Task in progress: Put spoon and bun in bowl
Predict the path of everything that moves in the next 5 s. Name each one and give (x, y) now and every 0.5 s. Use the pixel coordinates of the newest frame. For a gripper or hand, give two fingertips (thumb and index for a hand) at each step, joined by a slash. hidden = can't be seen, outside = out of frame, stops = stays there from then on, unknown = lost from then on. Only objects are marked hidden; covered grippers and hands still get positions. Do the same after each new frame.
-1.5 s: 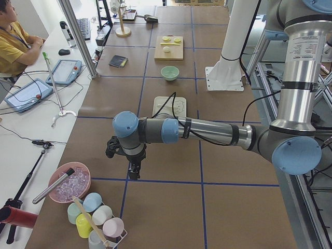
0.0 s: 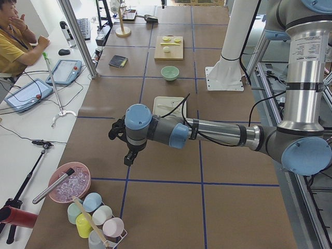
white spoon: (169, 108) hidden hidden hidden (169, 108) (169, 107) (170, 106) (169, 98) (168, 77) (167, 69) (166, 70)
person's left hand: (23, 15)/(11, 18) (21, 14)/(10, 21) (18, 14)/(9, 24) (19, 14)/(10, 24) (18, 16)/(11, 24) (16, 17)/(11, 24) stops
robot's left gripper: (131, 162)/(141, 146) (135, 141)/(145, 129) (147, 113)/(154, 102) (151, 106)/(157, 96) (158, 108)/(162, 101) (161, 109)/(165, 103) (163, 109)/(164, 107) (160, 96)/(161, 94) (158, 74)/(158, 72) (161, 68)/(161, 66) (160, 71)/(160, 68)
robot's right gripper: (165, 10)/(164, 6) (165, 14)/(163, 11) stops

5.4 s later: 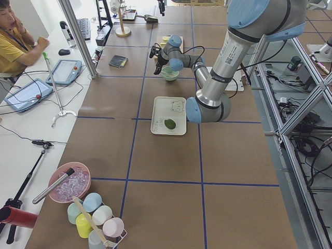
person's left hand: (15, 18)/(12, 24) (15, 18)/(12, 24) (15, 18)/(12, 24) (16, 18)/(12, 24) (15, 18)/(12, 24) (15, 18)/(12, 23) (15, 17)/(12, 23) (15, 16)/(12, 22) (17, 18)/(14, 22) (17, 19)/(14, 21) (23, 20)/(20, 21)
robot's left gripper: (155, 74)/(157, 67) (148, 81)/(152, 74) (148, 83)/(152, 76) (148, 84)/(152, 76) (148, 84)/(152, 76) (147, 84)/(152, 76) (150, 85)/(154, 77) stops
robot's right gripper: (165, 17)/(163, 15) (165, 31)/(164, 28) (167, 48)/(166, 43) (168, 52)/(167, 46) (168, 53)/(168, 48) (167, 52)/(167, 51) (169, 60)/(169, 60) (173, 66)/(174, 65) (172, 67)/(173, 67) stops

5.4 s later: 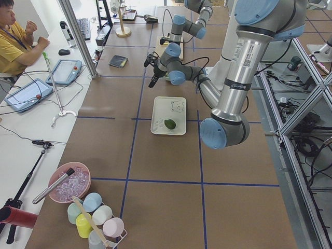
person's left hand: (29, 23)/(28, 22) (34, 24)/(38, 27) (38, 30)/(43, 34) (41, 36)/(46, 40) (41, 38)/(46, 41) stops
person's right hand: (40, 37)/(47, 40) (40, 37)/(47, 40) (40, 36)/(46, 39) (35, 33)/(42, 35) (20, 24)/(24, 19) (13, 20)/(15, 11) (11, 20)/(13, 11) (10, 20)/(12, 12) (10, 20)/(11, 12) (11, 20)/(12, 13) (12, 21)/(14, 13)
robot's left gripper: (150, 87)/(154, 79) (144, 95)/(149, 87) (137, 115)/(145, 104) (135, 136)/(142, 122) (136, 144)/(144, 129) (141, 152)/(147, 136) (144, 161)/(148, 144) (149, 174)/(154, 156) (149, 174)/(154, 156) (149, 172)/(154, 155) (147, 172)/(153, 154)
robot's right gripper: (170, 68)/(172, 66) (169, 60)/(171, 58) (161, 38)/(162, 35) (163, 20)/(162, 17) (165, 14)/(164, 11) (166, 11)/(165, 8) stops

